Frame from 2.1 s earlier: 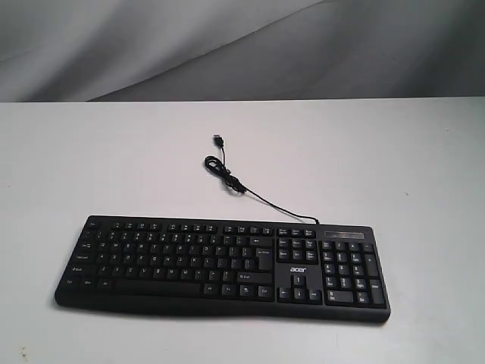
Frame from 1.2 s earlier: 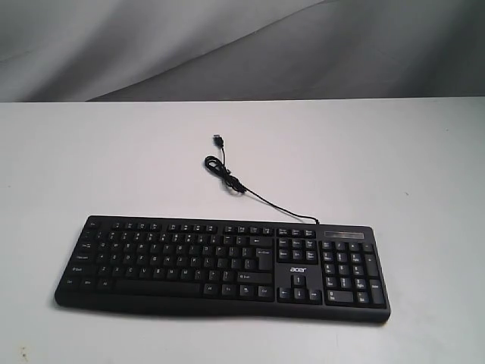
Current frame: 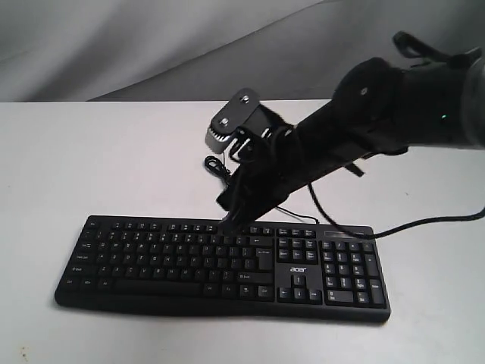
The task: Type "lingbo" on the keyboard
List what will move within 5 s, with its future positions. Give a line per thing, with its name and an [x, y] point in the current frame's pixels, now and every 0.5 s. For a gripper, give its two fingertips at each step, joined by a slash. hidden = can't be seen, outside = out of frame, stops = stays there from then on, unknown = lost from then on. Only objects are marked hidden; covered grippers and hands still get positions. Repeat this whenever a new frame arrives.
robot's right gripper: [228, 199]/[228, 199] [199, 251]/[199, 251] [203, 253]/[203, 253] [204, 258]/[204, 258] [205, 260]/[205, 260] [179, 232]/[179, 232] [183, 242]/[183, 242] [187, 248]/[187, 248] [187, 243]/[187, 243] [166, 261]/[166, 261] [165, 270]/[165, 270]

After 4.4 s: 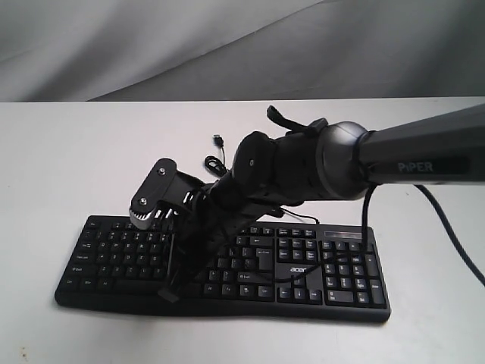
robot's right gripper: [170, 257]/[170, 257] [165, 271]/[165, 271] [167, 272]/[167, 272] [142, 241]/[142, 241] [148, 251]/[148, 251] [151, 258]/[151, 258] [149, 253]/[149, 253] [152, 265]/[152, 265] stops

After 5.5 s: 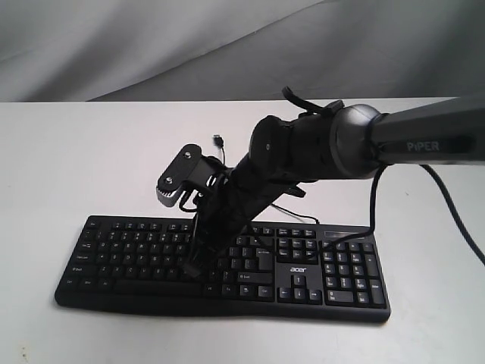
robot's right gripper: [196, 243]/[196, 243] [199, 241]/[199, 241] [199, 241]/[199, 241] [201, 246]/[201, 246] [199, 239]/[199, 239] [212, 128]/[212, 128] outside outside outside outside outside

